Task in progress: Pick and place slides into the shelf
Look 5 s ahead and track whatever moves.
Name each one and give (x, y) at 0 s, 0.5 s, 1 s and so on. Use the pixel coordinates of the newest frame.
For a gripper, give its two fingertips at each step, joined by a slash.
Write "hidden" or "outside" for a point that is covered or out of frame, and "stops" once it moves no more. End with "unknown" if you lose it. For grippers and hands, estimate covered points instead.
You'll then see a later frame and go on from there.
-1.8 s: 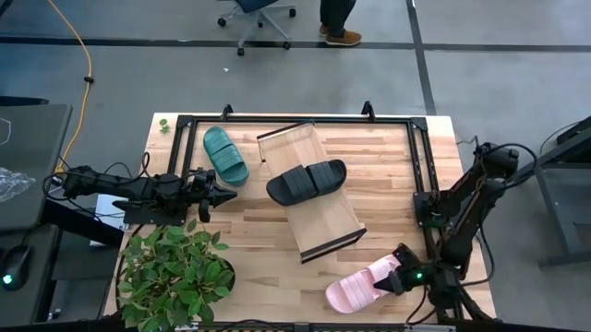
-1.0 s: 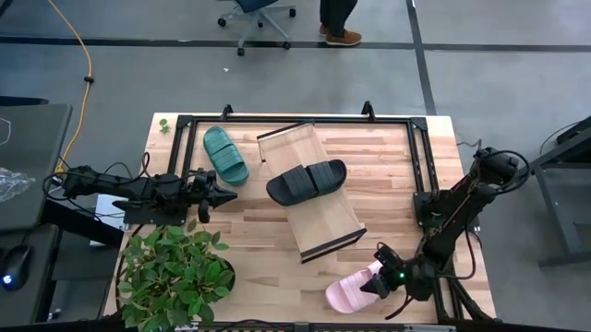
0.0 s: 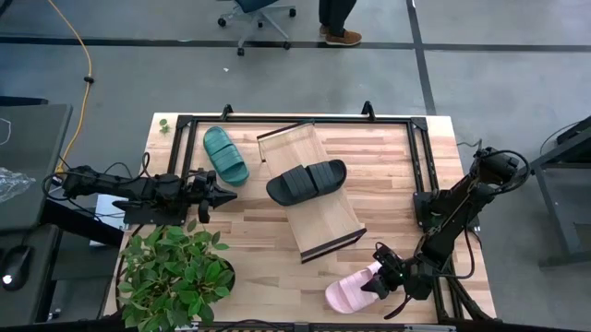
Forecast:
pink slide sandal: (365, 283) (366, 285) (367, 286) (372, 286) (379, 286) (384, 277) (386, 261) (379, 245) (368, 230) (356, 214) (344, 207)
robot's right gripper: (362, 290)/(363, 290) (362, 290)/(362, 290) (367, 293)/(367, 293) (371, 291)/(371, 291) (385, 290)/(385, 290) (391, 284)/(391, 284) (396, 263)/(396, 263) (384, 249)/(384, 249) (373, 232)/(373, 232) (361, 215)/(361, 215) (348, 206)/(348, 206)

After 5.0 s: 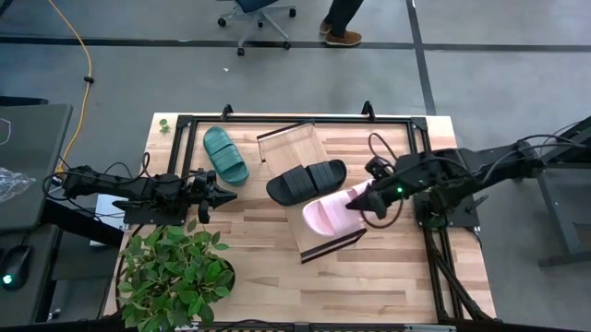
pink slide sandal: (344, 207) (333, 211) (323, 215) stops
robot's left gripper: (237, 197)/(237, 197) (237, 197)/(237, 197) (237, 197)/(237, 197) (237, 197)/(237, 197) (237, 197)/(237, 197) (237, 197)/(237, 197) (237, 197)/(237, 197) (237, 198)/(237, 198) (237, 198)/(237, 198) (234, 184)/(234, 184) (214, 162)/(214, 162)
robot's right gripper: (348, 206)/(348, 206) (333, 210)/(333, 210) (323, 215)/(323, 215) (324, 213)/(324, 213) (320, 216)/(320, 216) (317, 220)/(317, 220) (317, 220)/(318, 219) (321, 216)/(323, 214) (333, 196)/(334, 195) (350, 174)/(352, 173) (367, 152)/(370, 151)

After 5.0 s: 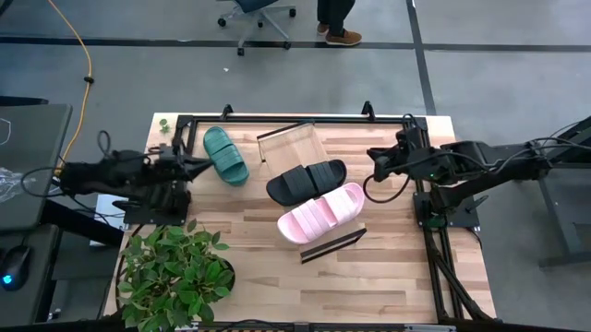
robot's left gripper: (214, 162)/(214, 162) (195, 142)/(195, 142) (204, 140)/(204, 140) (237, 139)/(237, 139) (231, 124)/(231, 124) (222, 136)/(222, 136) (212, 145)/(212, 145) (213, 152)/(213, 152) (217, 145)/(217, 145) stops
robot's right gripper: (367, 152)/(370, 151) (373, 148)/(376, 146) (375, 146)/(377, 145) (383, 139)/(386, 137) stops

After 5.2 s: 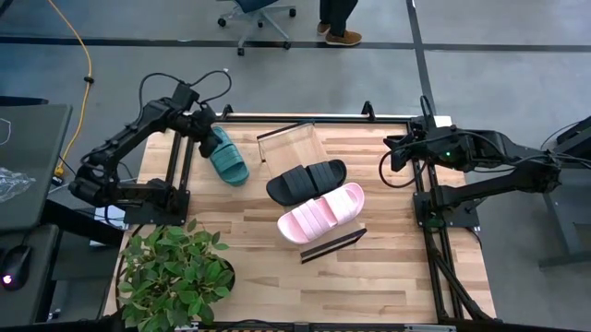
robot's left gripper: (221, 143)/(221, 143) (223, 146)/(223, 146) (223, 146)/(224, 148) (222, 150)/(225, 155) (223, 152)/(225, 157) (223, 150)/(225, 155) (223, 152)/(226, 157) (223, 156)/(225, 160) stops

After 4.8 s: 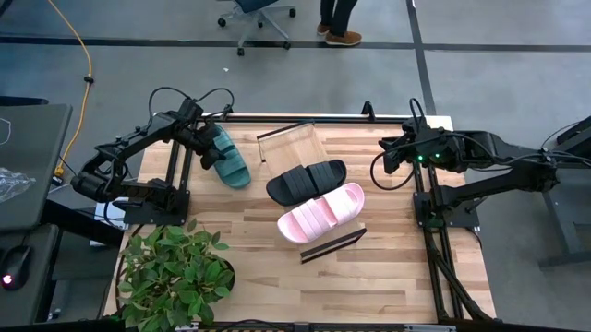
teal slide sandal: (226, 157) (226, 154) (223, 147) (215, 136) (208, 125) (201, 113) (218, 116) (234, 119) (249, 123) (261, 127) (266, 130)
robot's left gripper: (225, 159)/(225, 159) (224, 152)/(224, 152) (219, 145)/(219, 145) (211, 139)/(211, 139) (203, 124)/(203, 124) (196, 110)/(196, 110) (202, 108)/(202, 108) (222, 115)/(222, 115) (244, 118)/(244, 118) (256, 122)/(256, 122) (264, 124)/(264, 124)

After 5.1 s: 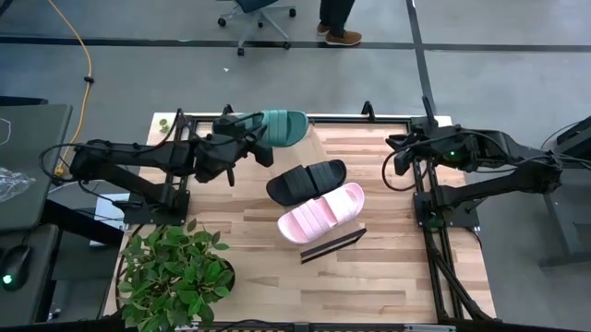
teal slide sandal: (267, 130) (268, 130) (278, 134) (282, 136) (286, 138) (289, 137) (293, 138) stops
robot's left gripper: (265, 125)/(265, 125) (274, 126)/(274, 126) (283, 129)/(283, 129) (288, 130)/(288, 130) (293, 133)/(293, 133) (296, 134)/(296, 134) (299, 133)/(299, 133) (301, 135)/(301, 135) (303, 138)/(303, 138) (301, 135)/(304, 136) (300, 133)/(303, 134)
robot's right gripper: (386, 140)/(389, 138) (383, 149)/(385, 146) stops

